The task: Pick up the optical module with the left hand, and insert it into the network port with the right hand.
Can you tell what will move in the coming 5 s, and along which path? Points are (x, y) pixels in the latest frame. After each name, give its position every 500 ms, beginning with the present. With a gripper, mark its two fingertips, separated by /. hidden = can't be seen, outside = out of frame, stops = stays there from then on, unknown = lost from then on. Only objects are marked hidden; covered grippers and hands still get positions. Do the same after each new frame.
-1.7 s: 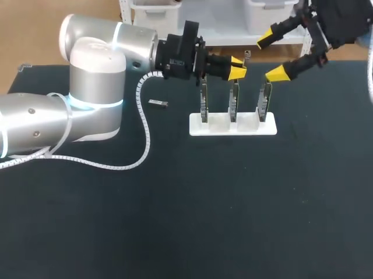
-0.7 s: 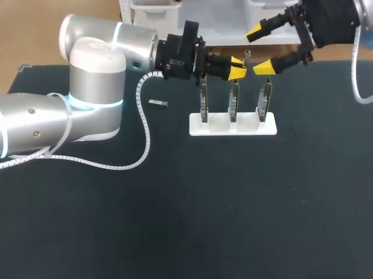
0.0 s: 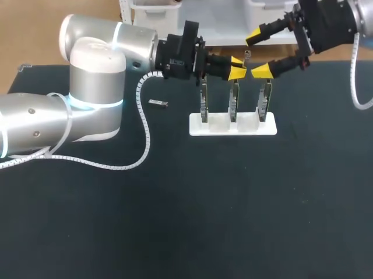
robot's right gripper: (253, 72)/(247, 43) (251, 68)/(244, 39) (251, 67)/(243, 39) (251, 67)/(243, 39) (251, 68)/(245, 40) (251, 72)/(245, 42) (251, 70)/(244, 41) (250, 64)/(246, 47) (248, 56)/(247, 54) (249, 58)/(247, 52) (252, 68)/(246, 41)

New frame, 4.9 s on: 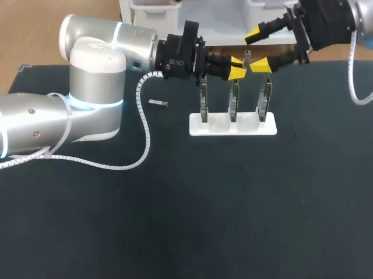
robot's right gripper: (251, 65)/(246, 42) (252, 71)/(245, 41) (251, 66)/(246, 37) (252, 62)/(246, 33) (251, 66)/(245, 39) (250, 66)/(244, 40) (249, 63)/(244, 42) (248, 59)/(245, 46) (247, 52)/(247, 52) (248, 57)/(245, 46) (255, 63)/(248, 37)

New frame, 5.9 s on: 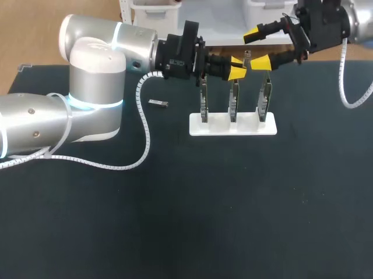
robot's left gripper: (245, 68)/(245, 71) (245, 68)/(245, 71) (245, 68)/(245, 71) (245, 68)/(245, 71) (245, 68)/(245, 71) (245, 68)/(245, 72) (245, 62)/(244, 78) (245, 58)/(244, 82) (242, 54)/(241, 80) (224, 55)/(223, 80) (223, 54)/(221, 80)
robot's right gripper: (251, 64)/(244, 40) (247, 63)/(240, 41) (249, 66)/(242, 45) (249, 66)/(242, 45) (247, 62)/(243, 49) (246, 57)/(245, 54) stops

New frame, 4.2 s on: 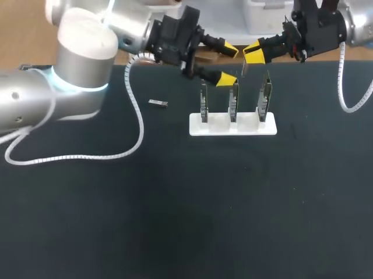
silver optical module: (246, 63) (246, 63) (246, 63) (246, 63) (245, 65) (244, 67) (243, 70) (240, 74) stops
robot's left gripper: (236, 54)/(234, 79) (222, 56)/(221, 81) (222, 53)/(221, 78) stops
robot's right gripper: (246, 57)/(245, 54) (246, 57)/(245, 54) (246, 57)/(245, 54) (246, 57)/(245, 54) (245, 61)/(243, 57) (245, 59)/(244, 56) (242, 64)/(240, 61) (239, 66)/(238, 64) stops

